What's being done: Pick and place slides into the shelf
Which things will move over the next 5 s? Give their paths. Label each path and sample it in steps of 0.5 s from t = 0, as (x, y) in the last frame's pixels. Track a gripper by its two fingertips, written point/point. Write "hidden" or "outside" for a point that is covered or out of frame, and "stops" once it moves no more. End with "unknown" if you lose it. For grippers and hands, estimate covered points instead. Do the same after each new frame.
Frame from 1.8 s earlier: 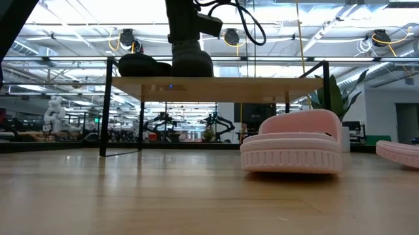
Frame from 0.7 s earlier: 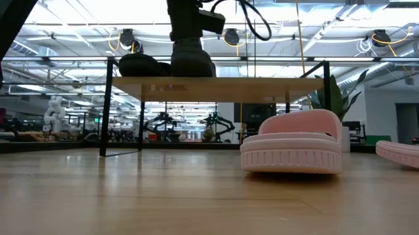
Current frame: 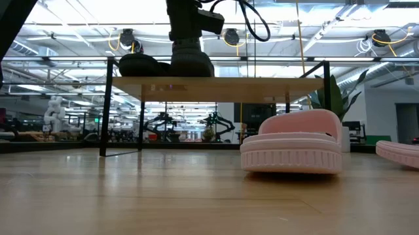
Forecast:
robot's left gripper: (191, 69)/(191, 73) (191, 69)/(191, 72) (191, 69)/(191, 72) (191, 69)/(191, 72) (191, 69)/(191, 72) (194, 68)/(194, 72) (193, 67)/(194, 73) (193, 65)/(192, 75) (194, 65)/(192, 75) (194, 63)/(193, 74) (199, 42)/(197, 55)

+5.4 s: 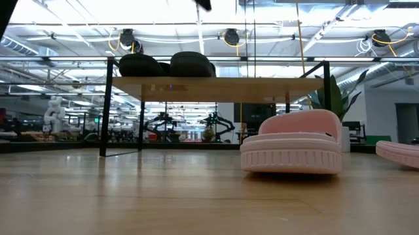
robot's left gripper: (207, 1)/(208, 12) outside outside outside outside outside outside outside outside outside outside

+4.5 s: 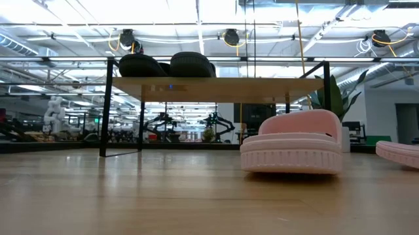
pink slide sandal: (293, 144) (293, 144) (293, 144) (293, 144) (293, 144) (294, 144) (296, 144) (302, 144) (303, 144) stops
robot's right gripper: outside outside (328, 17)/(329, 31) outside (289, 30)/(295, 39) (341, 103)/(338, 94) (321, 111)/(320, 103) (313, 108)/(312, 99) (313, 120)/(311, 109) (309, 129)/(307, 118) (309, 130)/(307, 119)

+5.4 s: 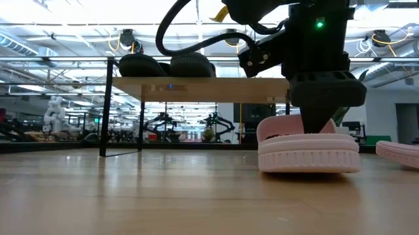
pink slide sandal: (306, 145) (308, 145) (311, 145) (310, 146) (325, 79) (294, 25) (265, 5) (245, 1) (247, 10) (249, 20) (246, 31)
robot's right gripper: (309, 130)/(307, 119) (316, 132)/(313, 122) (318, 129)/(318, 127) (332, 131)/(332, 131) (337, 93)/(337, 93) (313, 3)/(313, 3) outside outside (265, 5)/(265, 5) (256, 22)/(256, 22) (248, 36)/(248, 36)

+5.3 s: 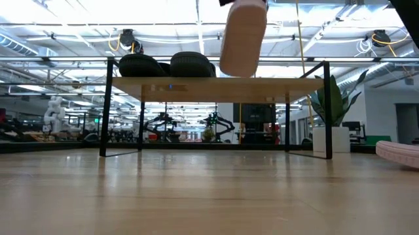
pink slide sandal: (244, 38) (247, 48) (243, 46) (241, 46) (245, 53) (247, 59) (243, 59) (240, 59) (240, 61) (238, 64) (236, 65)
robot's right gripper: (249, 43)/(249, 43) (254, 54)/(254, 54) (248, 49)/(248, 49) (248, 49)/(248, 49) (253, 54)/(253, 54) (253, 65)/(253, 65) (244, 64)/(244, 64) (242, 65)/(242, 65) (244, 67)/(244, 67) (242, 67)/(242, 67) (239, 69)/(240, 69)

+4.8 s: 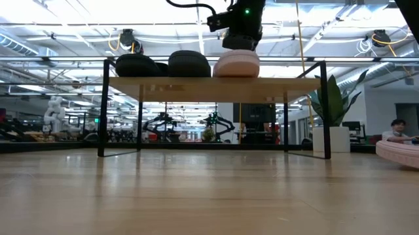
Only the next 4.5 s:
robot's right gripper: (239, 69)/(240, 69) (239, 69)/(240, 69) (239, 72)/(241, 69) (241, 72)/(243, 69) (241, 71)/(243, 68) (243, 61)/(245, 59) (245, 52)/(248, 53) outside/(269, 2) outside outside

